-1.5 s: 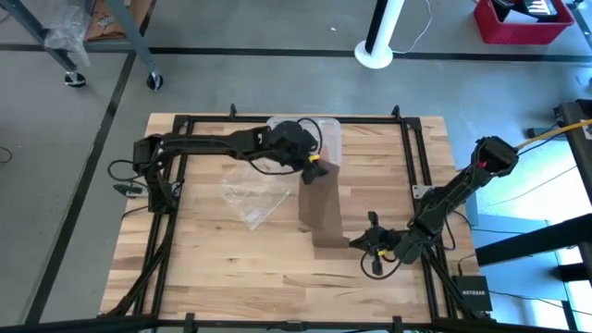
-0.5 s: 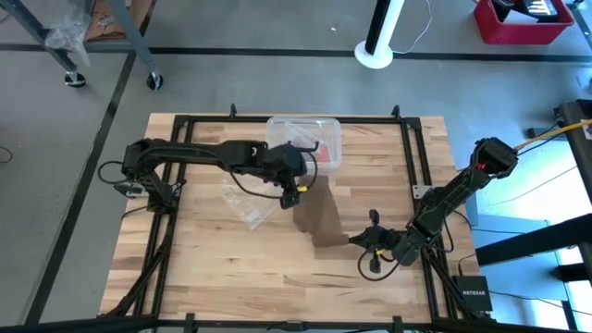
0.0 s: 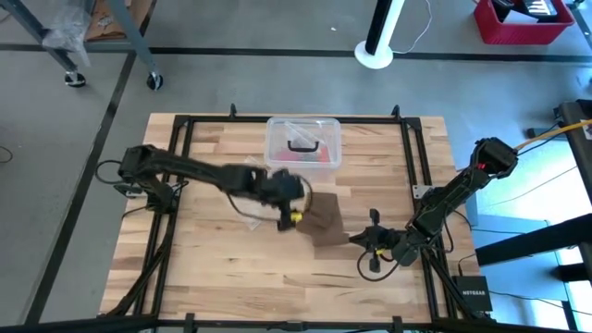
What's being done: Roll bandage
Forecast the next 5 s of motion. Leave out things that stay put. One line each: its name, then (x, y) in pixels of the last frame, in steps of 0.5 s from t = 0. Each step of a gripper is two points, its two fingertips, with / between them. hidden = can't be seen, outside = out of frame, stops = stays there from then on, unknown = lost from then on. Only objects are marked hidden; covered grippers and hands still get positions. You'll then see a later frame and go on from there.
brown bandage: (322, 219) (323, 220) (324, 220) (325, 233) (330, 253) (337, 256) (338, 245) (336, 243) stops
robot's left gripper: (300, 199)/(302, 214) (308, 225)/(308, 239) (313, 217)/(313, 218) (319, 173)/(320, 174) (321, 187)/(324, 194) (323, 224)/(324, 241) (326, 236)/(326, 252) stops
robot's right gripper: (347, 240)/(347, 240) (347, 240)/(347, 240) (347, 241)/(347, 241) (346, 258)/(345, 257) (360, 284)/(360, 284) (373, 262)/(373, 262) (369, 241)/(369, 241) stops

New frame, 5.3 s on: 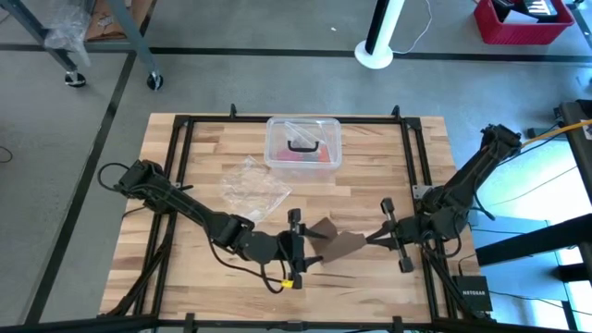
robot's left gripper: (329, 236)/(330, 253) (325, 227)/(328, 241) (328, 227)/(328, 228) (326, 230)/(327, 237) (322, 233)/(323, 247) (326, 232)/(327, 243) stops
robot's right gripper: (362, 242)/(362, 242) (359, 245)/(359, 244) (360, 245)/(359, 245) (359, 245)/(359, 244) (361, 245)/(360, 245) (359, 251)/(359, 251) (360, 246)/(359, 242) (375, 232)/(374, 222) (360, 241)/(358, 231) (349, 247)/(347, 239) (340, 255)/(337, 246)

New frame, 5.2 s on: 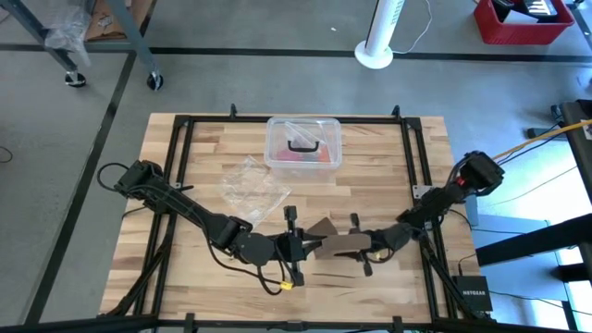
brown bandage: (334, 240) (336, 237) (346, 249) (349, 247) (342, 225) (338, 213) (336, 210) (335, 207) (338, 209) (343, 206) (343, 217)
robot's left gripper: (328, 239)/(328, 240) (325, 234)/(325, 234) (320, 220)/(320, 220) (322, 219)/(322, 219) (327, 232)/(327, 232) (329, 222)/(329, 222) stops
robot's right gripper: (333, 255)/(331, 246) (338, 253)/(338, 253) (356, 285)/(356, 284) (362, 265)/(362, 264) (343, 192)/(344, 190) (335, 198)/(338, 180) (334, 202)/(336, 181) (334, 201)/(336, 181) (339, 208)/(339, 187) (348, 186)/(352, 165) (355, 208)/(355, 189)

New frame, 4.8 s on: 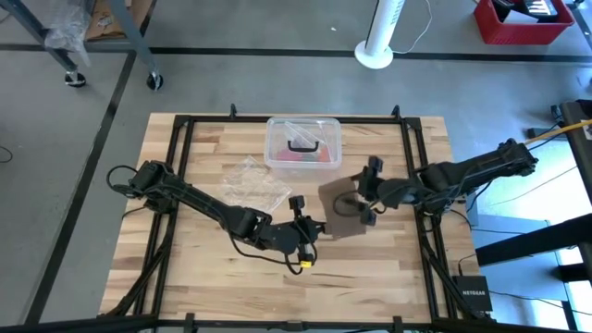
brown bandage: (341, 208) (345, 229) (346, 226) (346, 223) (346, 226) (347, 226) (347, 225) (347, 225) (347, 225) (350, 230) (353, 222)
robot's left gripper: (327, 224)/(327, 224) (328, 225)/(328, 225) (328, 224)/(328, 225) (328, 222)/(328, 222) (328, 222)/(328, 222) (328, 222)/(328, 222) (328, 222)/(328, 222) (328, 222)/(328, 222) (329, 222)/(329, 222) (329, 223)/(329, 223) (328, 241)/(328, 242)
robot's right gripper: (344, 199)/(347, 179) (367, 207)/(367, 187) (374, 227)/(371, 209) (369, 245)/(364, 228) (363, 237)/(361, 219) (359, 242)/(356, 224) (357, 238)/(356, 227) (357, 237)/(356, 228) (354, 239)/(353, 231) (360, 249)/(360, 248) (365, 200)/(365, 198)

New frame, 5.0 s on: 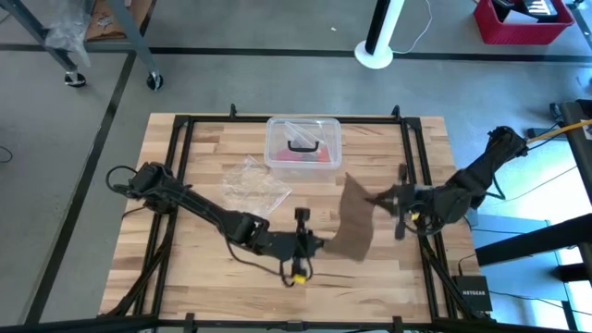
brown bandage: (353, 222) (352, 242) (341, 277) (345, 266) (349, 249) (350, 245) (350, 245) (350, 256) (350, 243) (356, 230) (352, 226)
robot's left gripper: (328, 241)/(328, 242) (323, 275)/(323, 275) (325, 266)/(325, 266) (327, 250)/(327, 250) (330, 232)/(330, 232) (331, 231)/(331, 231) (332, 240)/(332, 240) (320, 284)/(320, 284) (328, 266)/(328, 266) (339, 247)/(339, 247) (340, 242)/(340, 242)
robot's right gripper: (365, 200)/(365, 198) (364, 187)/(366, 181) (357, 199)/(361, 182) (377, 236)/(375, 217) (373, 232)/(374, 214) (366, 236)/(366, 217) (358, 227)/(359, 221) (364, 212)/(364, 212) (355, 201)/(355, 200) (362, 190)/(362, 190) (354, 189)/(354, 188)

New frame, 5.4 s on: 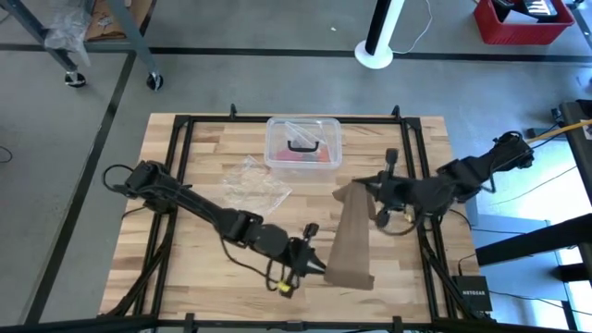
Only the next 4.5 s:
brown bandage: (352, 240) (350, 233) (349, 228) (349, 231) (349, 229) (350, 227) (351, 232) (354, 240) (346, 233) (342, 218)
robot's left gripper: (330, 275)/(330, 275) (330, 236)/(330, 237) (331, 228)/(331, 228) (331, 226)/(331, 226) (331, 226)/(331, 226) (331, 226)/(331, 226) (328, 210)/(328, 210) (328, 207)/(328, 207) (331, 223)/(331, 223) (332, 233)/(332, 233)
robot's right gripper: (353, 180)/(353, 180) (345, 209)/(345, 208) (351, 218)/(350, 206) (358, 233)/(355, 218) (352, 234)/(351, 221) (348, 227)/(348, 222) (365, 257)/(365, 256) (371, 282)/(371, 282) (351, 231)/(351, 231) (334, 186)/(334, 186)

